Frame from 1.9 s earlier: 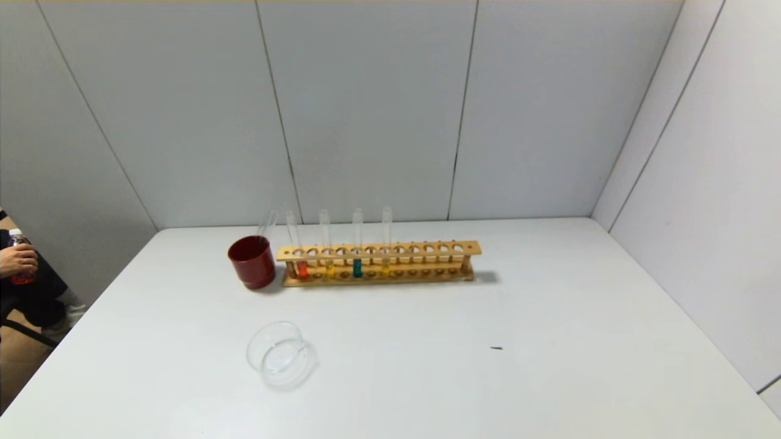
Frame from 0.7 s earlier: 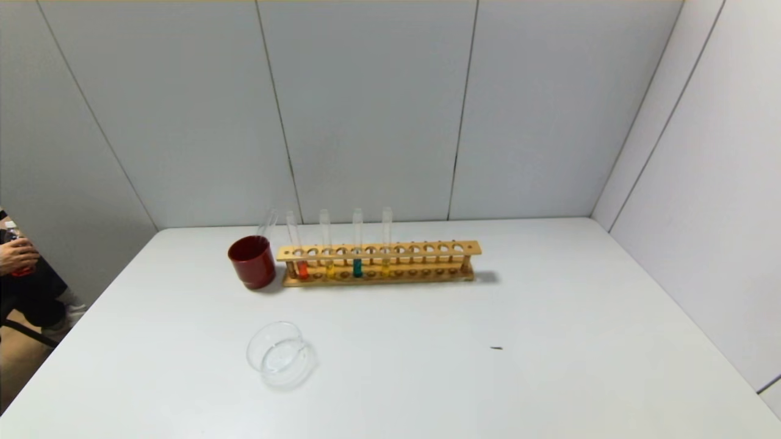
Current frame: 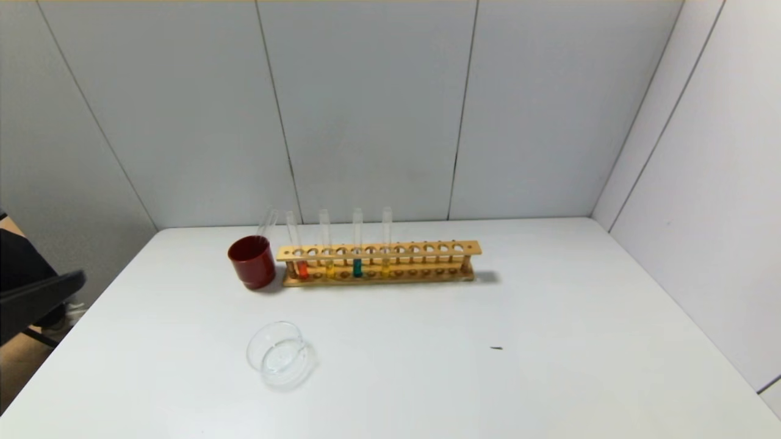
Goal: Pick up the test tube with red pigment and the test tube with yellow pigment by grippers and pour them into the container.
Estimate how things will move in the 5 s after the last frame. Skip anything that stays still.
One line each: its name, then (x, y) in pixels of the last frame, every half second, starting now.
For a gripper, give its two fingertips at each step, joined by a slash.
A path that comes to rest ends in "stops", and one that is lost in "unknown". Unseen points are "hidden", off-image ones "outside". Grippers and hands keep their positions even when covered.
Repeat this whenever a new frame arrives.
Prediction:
test tube with red pigment: (297, 246) (297, 246) (297, 246) (297, 246) (297, 246) (297, 246) (297, 245) (291, 226) (272, 196) (225, 220) (212, 243)
robot's left gripper: outside/(84, 263) (185, 201)/(242, 200) (245, 223)/(294, 224) (266, 230)/(312, 232) (273, 230)/(318, 231) (285, 231)/(314, 233) (298, 233)/(305, 234) (294, 212)/(301, 213) (273, 178)/(281, 180) (232, 204)/(240, 208) (222, 227)/(227, 236)

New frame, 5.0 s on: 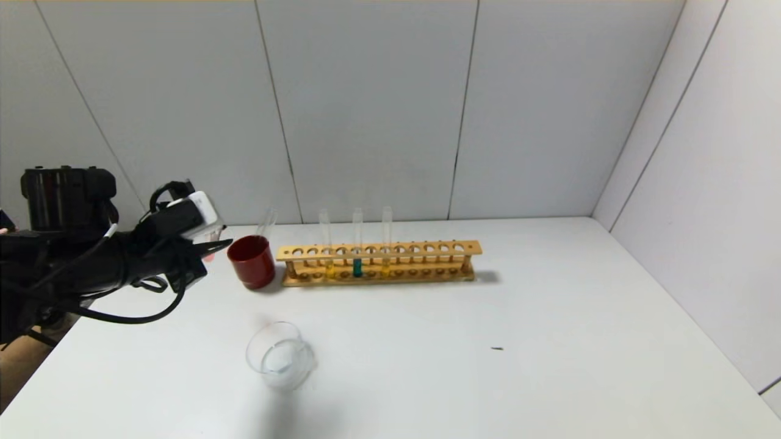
test tube with red pigment: (212, 243) (211, 268) (218, 276) (227, 279) (236, 282) (240, 279) (241, 275) (246, 275) (249, 274) (249, 270) (249, 266)
robot's left gripper: (222, 227)/(227, 236) (221, 267)/(222, 277) (230, 272)/(228, 281) (246, 282)/(244, 291) (247, 283)/(244, 291) (250, 279)/(246, 287) (251, 274)/(246, 281) (256, 274)/(250, 281) (261, 274)/(256, 280) (261, 264)/(256, 270) (261, 264)/(255, 270)

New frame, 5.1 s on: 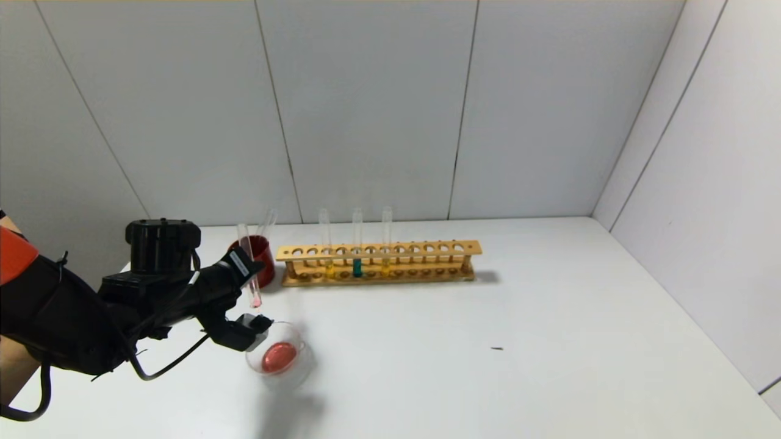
test tube with red pigment: (249, 266) (245, 293) (242, 296) (241, 248) (233, 217) (230, 207) (235, 219) (242, 232) (249, 239) (256, 241) (260, 241)
robot's left gripper: (261, 265)/(255, 270) (259, 299)/(254, 306) (259, 295)/(259, 305) (252, 220)/(259, 227) (224, 190)/(233, 193) (236, 190)/(244, 192) (235, 202)/(242, 203) (241, 217)/(248, 218) (236, 218)/(257, 222) (217, 195)/(262, 202) (231, 172)/(280, 184)

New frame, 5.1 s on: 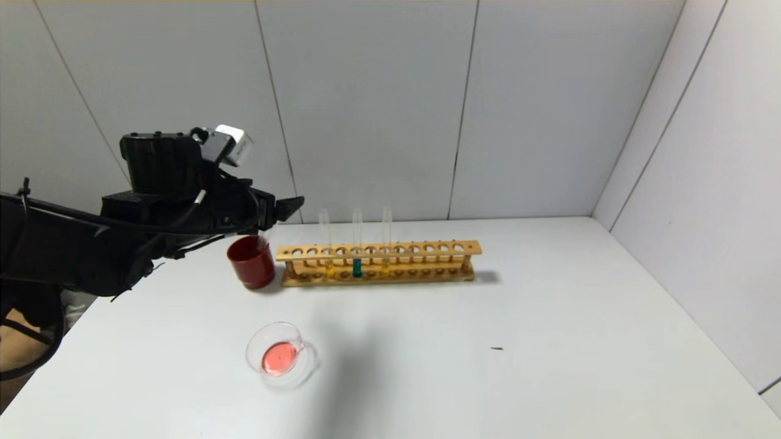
test tube with yellow pigment: (327, 244) (327, 244) (327, 244) (327, 244) (327, 244) (325, 244) (322, 232) (304, 202) (287, 206) (262, 252) (238, 277)
robot's left gripper: (248, 178)/(298, 193) (287, 204)/(335, 223) (296, 216)/(342, 233) (301, 225)/(345, 240) (305, 228)/(343, 241) (320, 233)/(329, 236) (320, 224)/(327, 226) (309, 186)/(317, 189) (294, 189)/(302, 194) (264, 245)/(269, 254) (240, 269)/(242, 279)

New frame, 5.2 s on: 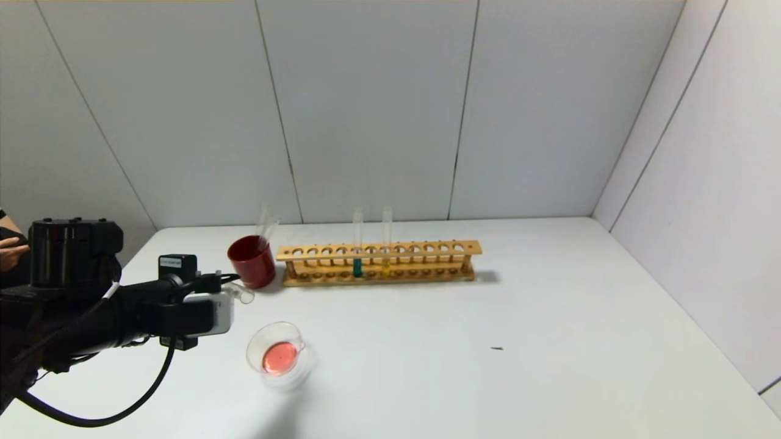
test tube with yellow pigment: (228, 287) (221, 300) (224, 296) (228, 290) (232, 289) (235, 290) (237, 286) (237, 281) (235, 276) stops
robot's left gripper: (235, 276)/(236, 286) (226, 291)/(225, 301) (227, 287)/(223, 295) (236, 279)/(233, 287) (238, 278)/(233, 285) (242, 281)/(237, 288) (241, 279)/(235, 286) (246, 276)/(240, 282) (243, 270)/(236, 276) stops

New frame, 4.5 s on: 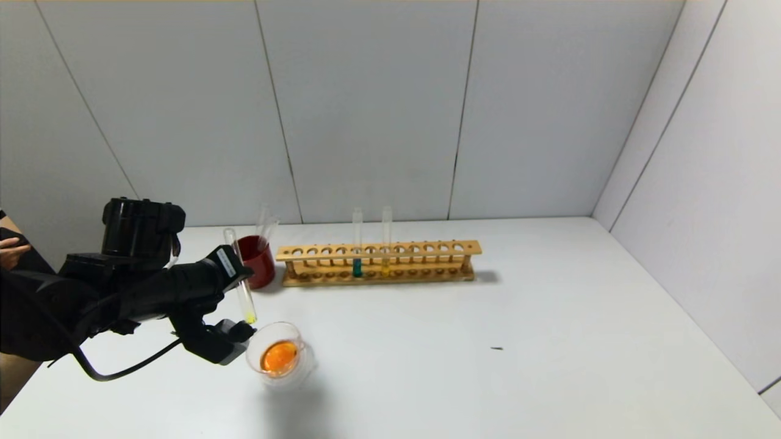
test tube with yellow pigment: (240, 276) (237, 273) (234, 265) (236, 266) (236, 263) (237, 260) (238, 257) (236, 270) (239, 295) (244, 285) (241, 246)
robot's left gripper: (247, 270)/(241, 276) (245, 266)/(238, 271) (242, 260)/(235, 265) (244, 262)/(236, 266) (249, 255)/(241, 259) (247, 253)/(239, 257) (246, 253)/(239, 257) (243, 261)/(237, 267) (240, 282)/(240, 292) (239, 290)/(242, 299) (254, 233)/(261, 239)

